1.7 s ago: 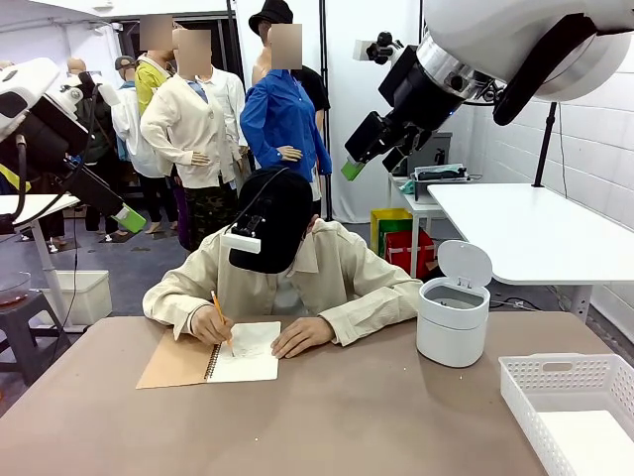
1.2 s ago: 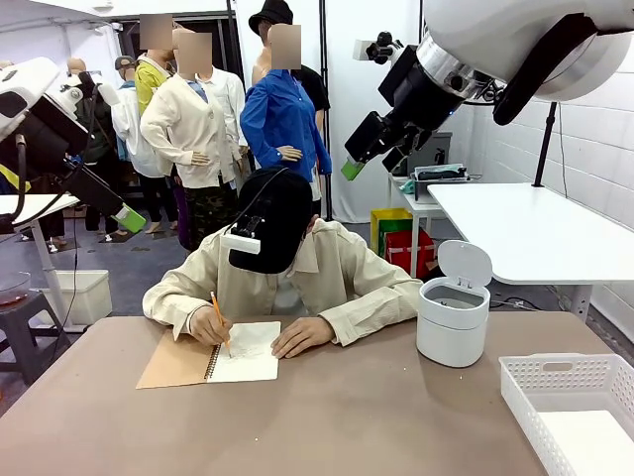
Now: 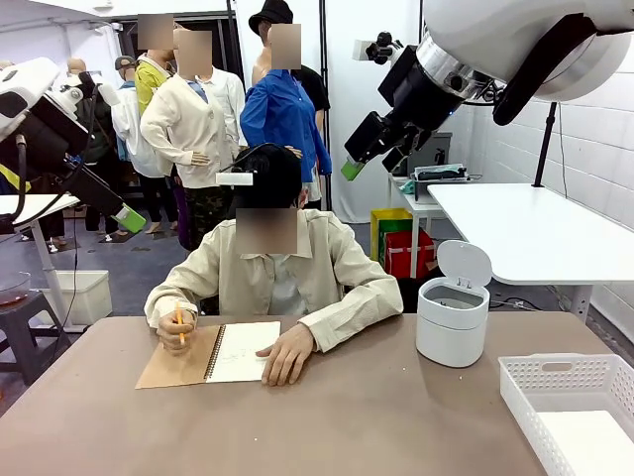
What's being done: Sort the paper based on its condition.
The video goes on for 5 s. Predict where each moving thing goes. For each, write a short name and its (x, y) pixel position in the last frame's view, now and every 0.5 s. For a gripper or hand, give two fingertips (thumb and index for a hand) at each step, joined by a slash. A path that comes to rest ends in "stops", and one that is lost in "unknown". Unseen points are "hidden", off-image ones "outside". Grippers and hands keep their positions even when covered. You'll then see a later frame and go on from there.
white notebook sheet: (246, 351) (246, 351) (246, 351) (246, 350) (246, 342) (247, 334) (242, 327) (247, 308) (247, 307) (230, 310) (225, 309)
orange pencil: (180, 324) (186, 333) (192, 343) (197, 350) (197, 351) (197, 352) (194, 350) (192, 345) (209, 322) (202, 319) (198, 320)
hand on the left: (191, 322)/(189, 329) (196, 334)/(195, 343) (200, 346)/(201, 357) (204, 355)/(205, 368) (205, 356)/(205, 370) (206, 358)/(204, 371) (202, 354)/(202, 367) (201, 345)/(202, 358) (220, 322)/(228, 331) (212, 312)/(221, 322) (206, 309)/(215, 320)
hand on the right: (257, 354)/(263, 382) (252, 356)/(253, 383) (247, 358)/(242, 383) (244, 357)/(234, 379) (248, 341)/(237, 356) (252, 326)/(241, 333) (263, 320)/(252, 329) (276, 310)/(262, 321) (277, 309)/(263, 319) (270, 313)/(257, 322) (266, 316)/(255, 324)

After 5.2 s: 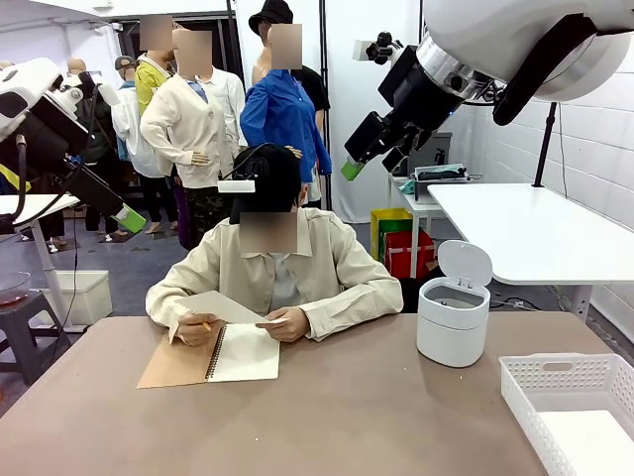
white notebook sheet: (227, 308) (228, 308) (291, 290) (341, 288) (346, 288) (354, 287) stops
hand on the left: (206, 308)/(216, 319) (208, 306)/(219, 315) (203, 314)/(202, 320) (207, 316)/(206, 325) (211, 314)/(211, 323) (217, 316)/(215, 322) stops
hand on the right: (266, 317)/(256, 325) (269, 313)/(256, 322) (313, 300)/(300, 309) (344, 295)/(331, 303) (347, 293)/(334, 299) (352, 291)/(339, 297) stops
robot's right gripper: (385, 170)/(347, 176) (385, 170)/(347, 176) (385, 170)/(347, 176) (385, 170)/(347, 176) (385, 170)/(347, 176) (385, 172)/(347, 177) (409, 242)/(367, 238) (417, 283)/(372, 265) (416, 284)/(371, 266) (402, 306)/(362, 277) (391, 307)/(359, 272)

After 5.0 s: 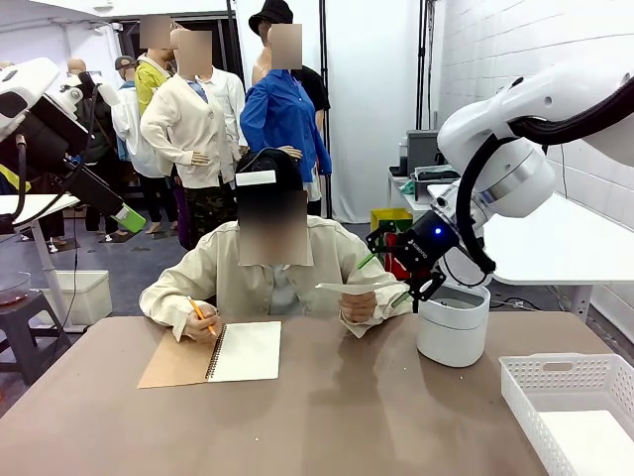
white notebook sheet: (358, 287) (359, 286) (359, 286) (359, 286) (359, 286) (360, 287) (365, 275) (395, 228) (447, 180) (483, 159) (493, 156)
orange pencil: (203, 317) (203, 317) (203, 317) (203, 317) (203, 318) (202, 318) (201, 319) (198, 334) stops
hand on the left: (217, 316)/(215, 323) (217, 316)/(215, 323) (217, 316)/(215, 323) (217, 316)/(215, 323) (217, 317)/(215, 323) (217, 317)/(214, 324) (216, 318)/(213, 325) (210, 333)/(206, 340) (200, 338)/(196, 345) stops
hand on the right: (355, 290)/(342, 297) (355, 290)/(342, 297) (355, 290)/(342, 297) (355, 290)/(342, 297) (355, 291)/(342, 298) (355, 292)/(342, 298) (352, 297)/(340, 306) (322, 332)/(316, 341) (315, 336)/(313, 345) (317, 329)/(316, 339) (313, 330)/(312, 340)
robot's right gripper: (391, 307)/(359, 272) (381, 310)/(354, 270) (377, 310)/(353, 273) (370, 303)/(359, 286) (364, 294)/(364, 294) (365, 293)/(365, 292) (366, 266)/(366, 265) (388, 217)/(388, 217) (444, 163)/(444, 163) (496, 145)/(496, 145) (496, 147)/(495, 147)

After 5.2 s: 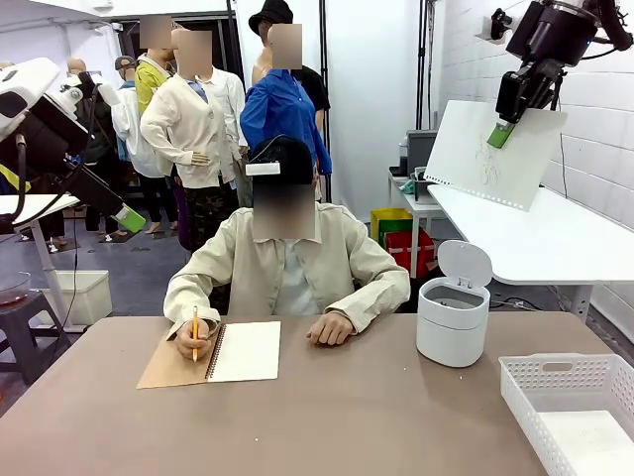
white notebook sheet: (496, 155) (563, 193) (579, 259) (596, 326) (601, 351) (595, 367) (584, 400) (573, 411) (556, 411) (559, 412) (565, 414)
orange pencil: (195, 335) (193, 335) (193, 335) (192, 334) (192, 334) (192, 335) (194, 332) (203, 317) (224, 295) (231, 313) (238, 323)
hand on the left: (205, 337)/(202, 345) (203, 338)/(199, 346) (203, 338)/(199, 345) (202, 337)/(198, 344) (202, 337)/(198, 345) (202, 338)/(199, 345) (203, 333)/(201, 341) (211, 317)/(211, 325) (230, 295)/(232, 303) (240, 316)/(241, 324) (247, 327)/(248, 335)
hand on the right: (311, 330)/(311, 340) (311, 330)/(311, 340) (311, 331)/(311, 341) (311, 331)/(311, 341) (311, 332)/(311, 342) (311, 332)/(311, 342) (311, 332)/(311, 342) (299, 334)/(300, 344) (269, 339)/(268, 349) stops
robot's right gripper: (497, 148)/(497, 148) (579, 187)/(579, 187) outside (626, 332)/(625, 332) (621, 340)/(621, 340) (613, 363)/(612, 363) (603, 393)/(603, 393) (575, 400)/(575, 400) (561, 400)/(561, 400) (564, 403)/(563, 403) (582, 408)/(577, 407)

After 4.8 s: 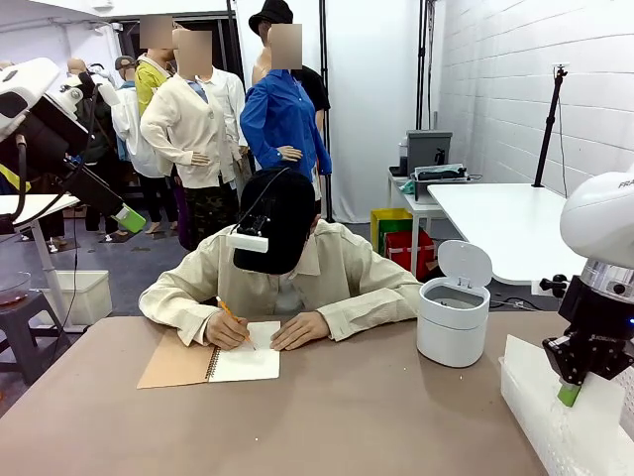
white notebook sheet: (561, 414) (572, 414) (580, 417) (585, 426) (590, 436) stops
orange pencil: (236, 323) (240, 321) (240, 321) (233, 323) (226, 325) (234, 320) (238, 318) (239, 316) (242, 315) (239, 315) (216, 314)
hand on the left: (246, 328)/(247, 336) (249, 326)/(251, 334) (248, 326)/(250, 334) (242, 328)/(241, 336) (235, 329)/(232, 338) (243, 326)/(242, 335) (247, 323)/(247, 332) (248, 321)/(248, 329) (251, 320)/(253, 329) (248, 320)/(250, 329) (225, 316)/(224, 325)
robot's right gripper: (568, 404)/(567, 404) (618, 413)/(592, 409) outside/(590, 398) outside/(601, 358) outside/(592, 320) outside/(591, 320) (613, 301)/(567, 307) (511, 236)/(476, 235) (460, 195)/(430, 196) (432, 167)/(401, 173) (415, 158)/(382, 167)

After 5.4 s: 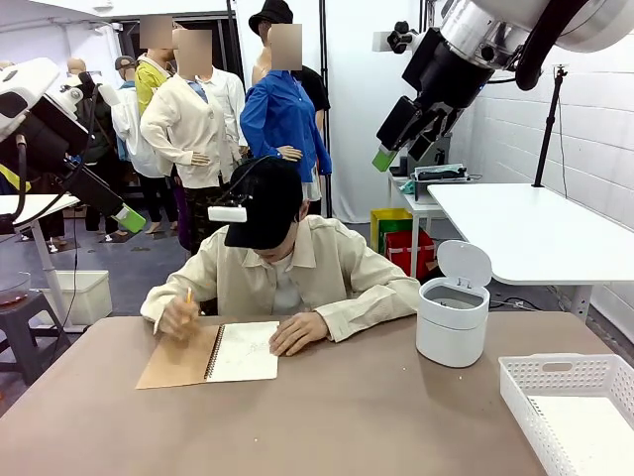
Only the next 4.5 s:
white notebook sheet: (247, 351) (247, 350) (247, 350) (246, 342) (244, 325) (244, 315) (242, 317) (236, 318) (219, 314) (312, 289)
orange pencil: (186, 313) (184, 325) (182, 337) (186, 345) (192, 347) (199, 337) (207, 321) (199, 318) (182, 320) (175, 318)
hand on the left: (195, 311)/(192, 318) (195, 325)/(194, 334) (195, 340)/(196, 349) (198, 350)/(200, 362) (203, 354)/(205, 367) (211, 341)/(217, 354) (221, 320)/(234, 330) (209, 314)/(223, 326) (191, 311)/(200, 324) (192, 313)/(187, 320)
hand on the right: (270, 341)/(270, 351) (262, 346)/(260, 356) (254, 350)/(250, 362) (252, 340)/(247, 349) (263, 318)/(256, 327) (275, 315)/(264, 328) (276, 316)/(265, 328) (268, 315)/(263, 327) (258, 305)/(247, 323) (319, 299)/(307, 309)

